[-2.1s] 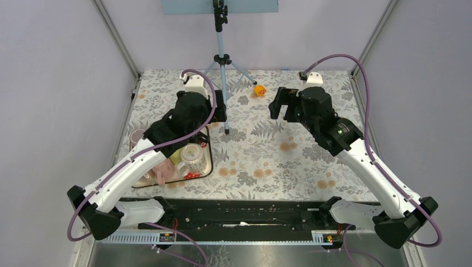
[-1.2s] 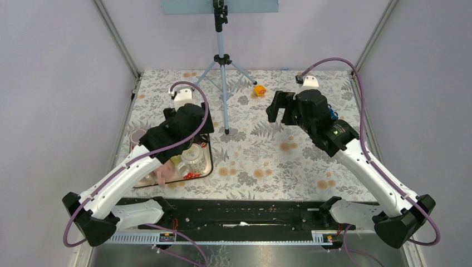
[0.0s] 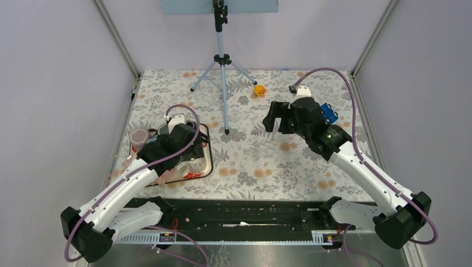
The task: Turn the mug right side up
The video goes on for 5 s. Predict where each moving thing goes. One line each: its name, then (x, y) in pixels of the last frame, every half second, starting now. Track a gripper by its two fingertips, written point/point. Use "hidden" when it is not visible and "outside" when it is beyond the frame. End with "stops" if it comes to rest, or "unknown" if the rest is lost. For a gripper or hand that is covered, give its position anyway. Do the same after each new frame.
left gripper: (201, 155)/(183, 157) (201, 160)/(184, 163) (201, 162)/(185, 165) (201, 164)/(186, 167) (201, 167)/(187, 169) (201, 167)/(189, 170) (201, 167)/(189, 170) (200, 168)/(190, 170) stops
right gripper: (268, 131)/(283, 133) (271, 135)/(287, 137) (272, 138)/(287, 139) (272, 140)/(288, 142) (273, 142)/(288, 144) (273, 142)/(288, 144) stops

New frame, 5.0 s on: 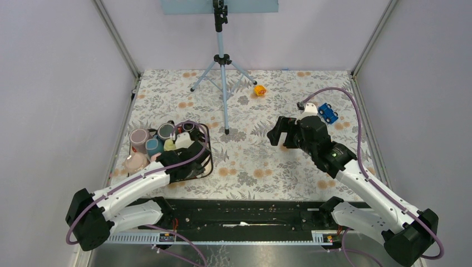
white floral mug with orange inside: hidden hidden hidden hidden (214, 145) (217, 145) (218, 144) (218, 144) (220, 143) (225, 144) (236, 151)
left gripper: (199, 170)/(192, 172) (201, 166)/(194, 168) (204, 157)/(198, 160) (208, 149)/(202, 153) (211, 142)/(207, 147) (214, 139)/(210, 145) (215, 138)/(211, 144) (216, 138)/(211, 144) (218, 136)/(213, 143) (221, 133)/(213, 136) (230, 119)/(212, 103)
right gripper: (273, 145)/(288, 148) (272, 146)/(288, 148) (264, 147)/(279, 150) (254, 148)/(269, 153) (243, 150)/(259, 155) (223, 161)/(233, 168) (214, 157)/(223, 172) (207, 153)/(217, 168) (206, 152)/(217, 162) (210, 149)/(220, 155) (221, 145)/(231, 149)

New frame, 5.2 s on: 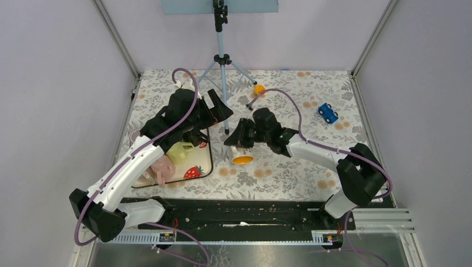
white floral mug with orange inside: (241, 153) (248, 143) (251, 138) (252, 136) (253, 131) stops
left gripper: (233, 113)/(212, 90) (236, 123)/(219, 100) (241, 132)/(228, 109) (244, 136)/(233, 112) (245, 136)/(235, 113) (246, 136)/(235, 113) (246, 136)/(235, 113) (244, 136)/(233, 112) (236, 136)/(225, 113) (233, 127)/(221, 123) (223, 128)/(211, 133)
right gripper: (226, 143)/(235, 146) (237, 124)/(244, 129) (241, 116)/(247, 121) (240, 116)/(246, 121) (244, 111)/(250, 118) (248, 105)/(256, 116) (251, 107)/(261, 118) (255, 109)/(262, 119) (268, 105)/(279, 122) (278, 106)/(292, 121) (284, 107)/(301, 122)

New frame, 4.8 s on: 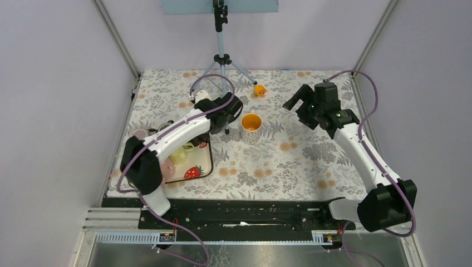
black mug: (190, 131) (190, 131) (190, 131) (190, 131) (190, 131) (190, 131) (190, 131) (190, 131) (190, 130) (196, 128) (200, 122)
left gripper: (231, 122)/(220, 128) (213, 135)/(201, 139) (208, 140)/(196, 143) (207, 143)/(196, 143) (206, 146)/(195, 143) (204, 144)/(192, 141) (202, 143)/(192, 140) (201, 142)/(194, 139) (202, 140)/(195, 138) (205, 134)/(199, 134) (208, 128)/(202, 129)
right gripper: (283, 106)/(299, 121) (286, 109)/(302, 123) (286, 110)/(302, 124) (285, 112)/(301, 126) (284, 114)/(299, 128) (282, 115)/(299, 128) (282, 117)/(299, 130) (282, 117)/(299, 131) (283, 117)/(299, 130) (280, 117)/(296, 129) (277, 115)/(293, 127)

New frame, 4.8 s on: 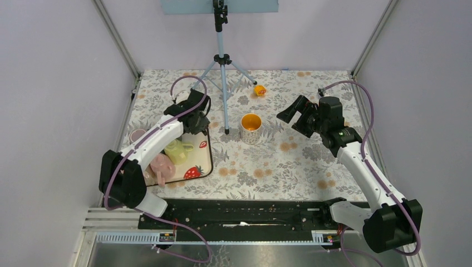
black mug: (198, 124) (203, 119) (214, 105) (228, 94) (243, 85) (258, 77) (261, 77) (263, 77) (263, 77) (264, 79) (266, 81)
left gripper: (207, 130)/(201, 131) (209, 126)/(204, 128) (218, 115)/(213, 117) (231, 106)/(227, 109) (245, 97)/(242, 100) (259, 89)/(256, 93) (263, 89)/(260, 93) (265, 90)/(262, 93) (264, 90)/(256, 89) (260, 91)/(243, 80) (256, 91)/(229, 72)
right gripper: (277, 116)/(293, 128) (277, 114)/(293, 127) (274, 109)/(290, 122) (270, 105)/(280, 116) (266, 101)/(270, 110) (262, 96)/(259, 104) (259, 96)/(257, 102) (257, 97)/(256, 101) (258, 97)/(256, 101) stops

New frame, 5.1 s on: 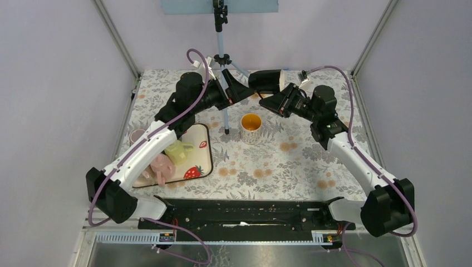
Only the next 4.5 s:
black mug: (266, 82) (273, 97) (276, 120) (274, 116) (271, 106) (268, 103) (267, 104) (267, 104) (270, 106) (275, 106)
left gripper: (254, 91)/(225, 69) (247, 96)/(220, 73) (243, 101)/(218, 78) (242, 106)/(219, 82) (242, 110)/(220, 85) (240, 111)/(220, 86) stops
right gripper: (261, 99)/(260, 103) (270, 106)/(270, 110) (279, 116)/(281, 119) (280, 108)/(284, 111) (276, 95)/(282, 99) (270, 86)/(280, 96) (266, 91)/(277, 104) (263, 94)/(274, 107) (265, 98)/(274, 111) (269, 105)/(278, 116)

